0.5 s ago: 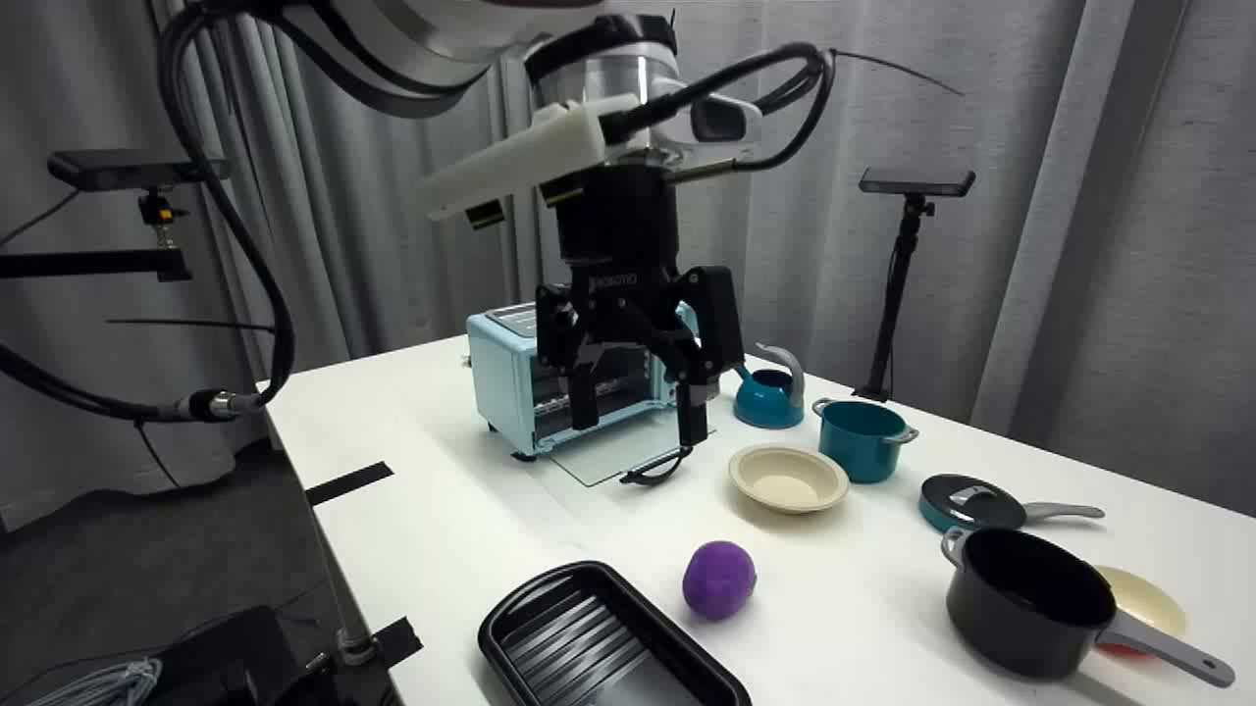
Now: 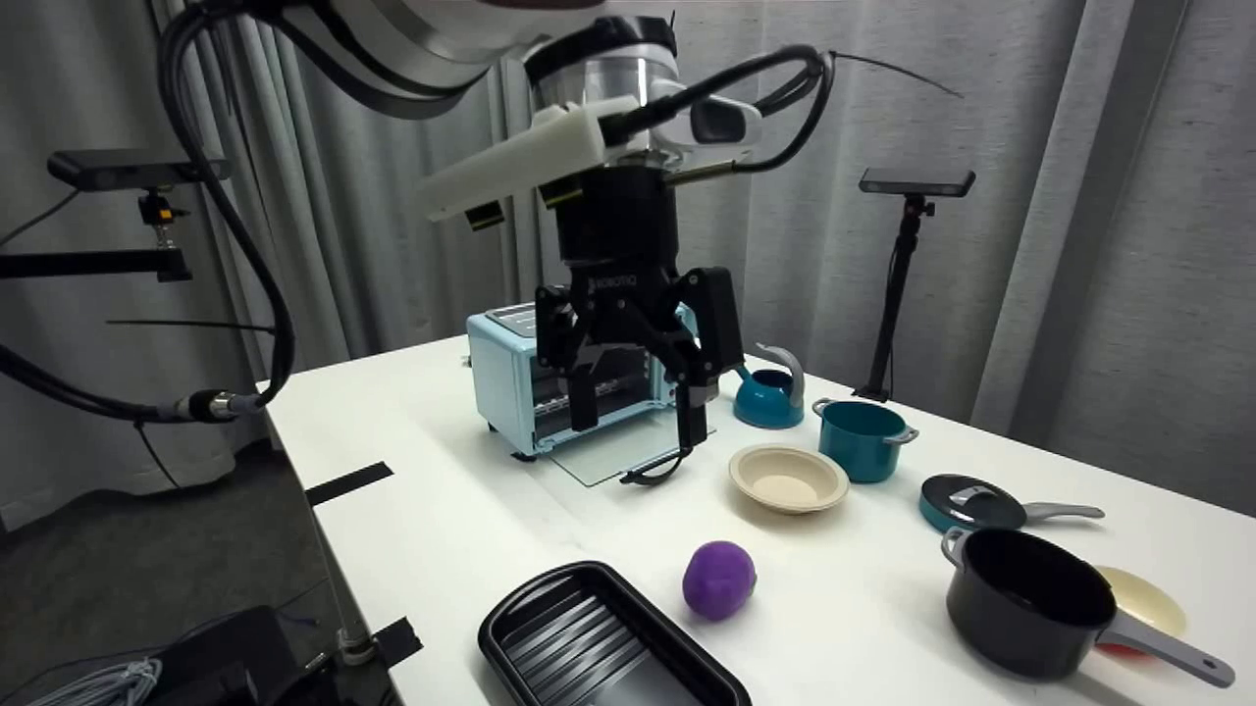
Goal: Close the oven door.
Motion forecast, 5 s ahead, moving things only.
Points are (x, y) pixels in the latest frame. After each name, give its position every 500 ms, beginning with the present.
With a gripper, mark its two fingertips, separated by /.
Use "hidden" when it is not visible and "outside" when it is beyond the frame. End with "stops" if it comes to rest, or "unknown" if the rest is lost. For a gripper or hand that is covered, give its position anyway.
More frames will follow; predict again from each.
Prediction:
gripper: (693, 442)/(592, 430) (693, 442)/(592, 430) (695, 443)/(594, 430) (799, 400)/(681, 393) (837, 391)/(716, 386) (795, 394)/(689, 391) (676, 416)/(605, 413) (638, 473)/(580, 465) (641, 486)/(589, 479) (652, 504)/(602, 497) (651, 510)/(604, 502)

